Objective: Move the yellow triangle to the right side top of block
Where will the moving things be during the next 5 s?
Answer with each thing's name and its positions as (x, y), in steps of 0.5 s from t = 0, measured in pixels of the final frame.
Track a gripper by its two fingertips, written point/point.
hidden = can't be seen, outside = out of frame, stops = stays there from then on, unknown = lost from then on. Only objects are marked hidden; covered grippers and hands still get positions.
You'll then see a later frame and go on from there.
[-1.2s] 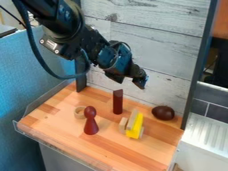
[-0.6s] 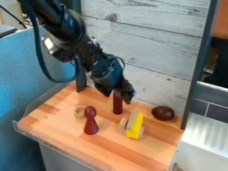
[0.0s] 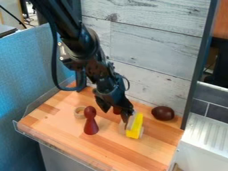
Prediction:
yellow triangular block: (135, 126) (135, 126) (135, 126) (135, 126) (132, 117) (128, 107) (116, 92) (95, 75) (87, 80) (84, 98) (84, 102)
thin wooden plank: (132, 120) (132, 120) (132, 120) (132, 120) (129, 111) (125, 100) (113, 85) (92, 68) (84, 73) (82, 92) (82, 95)
black robot gripper: (105, 112)/(126, 123) (114, 114)/(134, 123) (118, 116)/(138, 124) (121, 121)/(142, 129) (120, 114)/(140, 121) (118, 104)/(136, 109) (107, 90)/(124, 94) (86, 73)/(103, 77) (78, 77)/(94, 81) (77, 95)/(91, 99) (76, 98)/(90, 103)

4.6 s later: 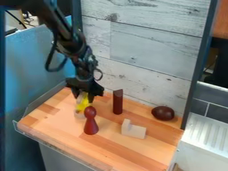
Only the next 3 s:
yellow triangular block: (84, 102) (84, 102) (83, 101) (83, 101) (82, 103) (80, 105) (79, 107)
thin wooden plank: (81, 95) (82, 95) (84, 95) (85, 94) (84, 96) (82, 99) (81, 101)
black robot gripper: (76, 99)/(90, 103) (76, 98)/(90, 102) (76, 98)/(90, 102) (76, 98)/(90, 102) (75, 100)/(89, 103) (74, 102)/(88, 105) (73, 105)/(87, 107)

